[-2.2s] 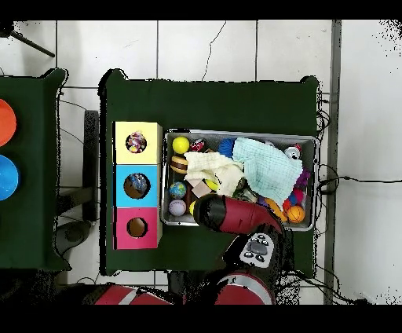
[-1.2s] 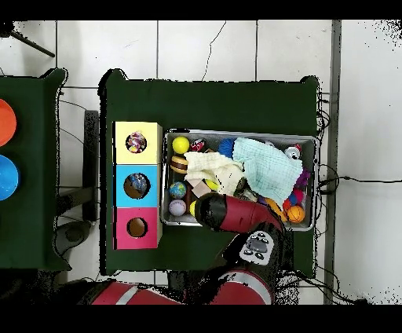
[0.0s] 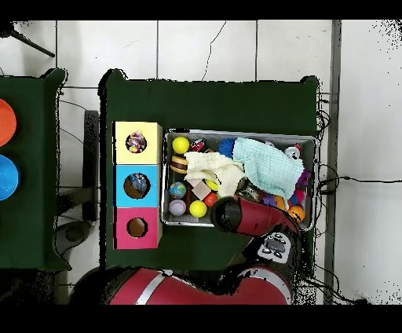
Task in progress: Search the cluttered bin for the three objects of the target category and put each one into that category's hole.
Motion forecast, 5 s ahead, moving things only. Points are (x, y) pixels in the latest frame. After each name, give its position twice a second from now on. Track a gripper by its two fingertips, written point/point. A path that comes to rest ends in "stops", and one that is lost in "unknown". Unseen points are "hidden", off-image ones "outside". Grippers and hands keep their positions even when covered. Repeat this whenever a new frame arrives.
gripper: (249, 202)/(259, 208) (247, 205)/(258, 211) (243, 213)/(253, 219) (243, 212)/(253, 218) (244, 212)/(253, 217) (252, 209)/(252, 209) (253, 210)/(253, 210) (252, 207)/(252, 207) (251, 203)/(251, 203) (250, 200)/(250, 200) (239, 193)/(239, 193)

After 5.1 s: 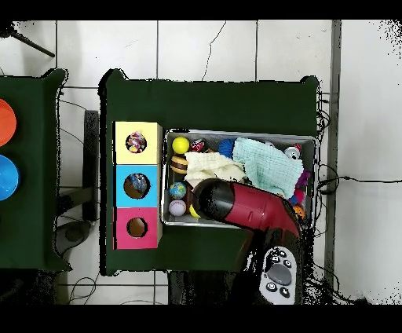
crumpled blue-grey paper ball: hidden hidden hidden (156, 179) (160, 180) (193, 187) (207, 202) hidden hidden hidden hidden
gripper: (234, 191)/(234, 191) (219, 183)/(219, 183) (195, 178)/(195, 178) (159, 182)/(159, 182) (157, 186)/(157, 186) (167, 188)/(167, 188) (184, 187)/(184, 187) (207, 184)/(207, 184) (217, 180)/(228, 188) (214, 182)/(225, 190) (216, 179)/(227, 186)

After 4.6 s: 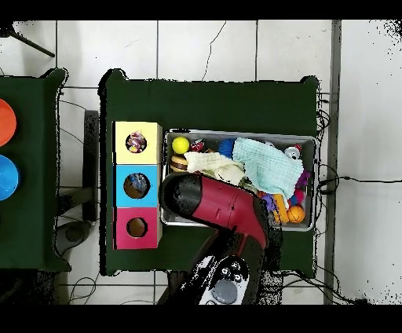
gripper: (214, 182)/(225, 190) (216, 177)/(227, 185) (213, 176)/(223, 183) (210, 181)/(220, 189) (210, 190)/(219, 198) (211, 190)/(220, 199) (210, 197)/(218, 206) (201, 201)/(210, 210) (201, 200)/(210, 209) (206, 202)/(215, 211) (210, 208)/(219, 217)

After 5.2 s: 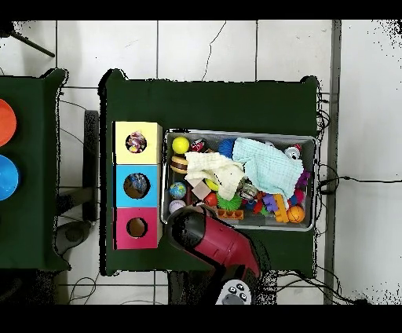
crumpled blue-grey paper ball: hidden (209, 216) (210, 216) (210, 216) (210, 216) (210, 216) (210, 214) (203, 212) (199, 217) (198, 218) (196, 212)
gripper: (211, 208)/(220, 217) (211, 211)/(220, 221) (211, 214)/(219, 223) (211, 208)/(220, 217) (210, 209)/(218, 218) (211, 208)/(219, 218) (212, 207)/(219, 215) (210, 210)/(210, 210) (206, 214)/(206, 214) (203, 220)/(203, 220) (204, 214)/(204, 214)

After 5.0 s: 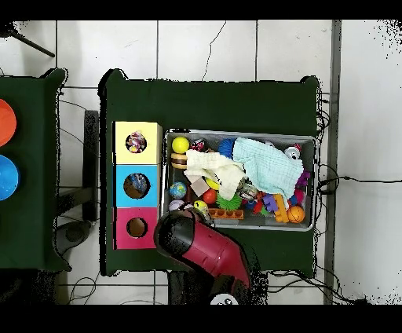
crumpled blue-grey paper ball: (196, 212) (190, 199) (185, 188) (168, 186) (152, 188) (143, 189) (140, 185) stops
gripper: (204, 213)/(204, 213) (200, 195)/(200, 195) (187, 186)/(187, 186) (168, 184)/(168, 184) (152, 187)/(152, 187) (145, 189)/(145, 189) (142, 183)/(142, 183) (137, 181)/(137, 181) stops

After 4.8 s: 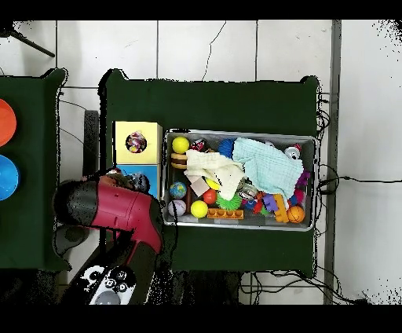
gripper: (137, 179)/(137, 179) (136, 180)/(136, 180) (133, 175)/(142, 185) (135, 176)/(144, 186) (132, 189)/(141, 199) (135, 194)/(135, 194) (135, 193)/(135, 193) (140, 185)/(140, 185) (145, 182)/(145, 182) (145, 180)/(145, 180) (148, 182)/(148, 182)

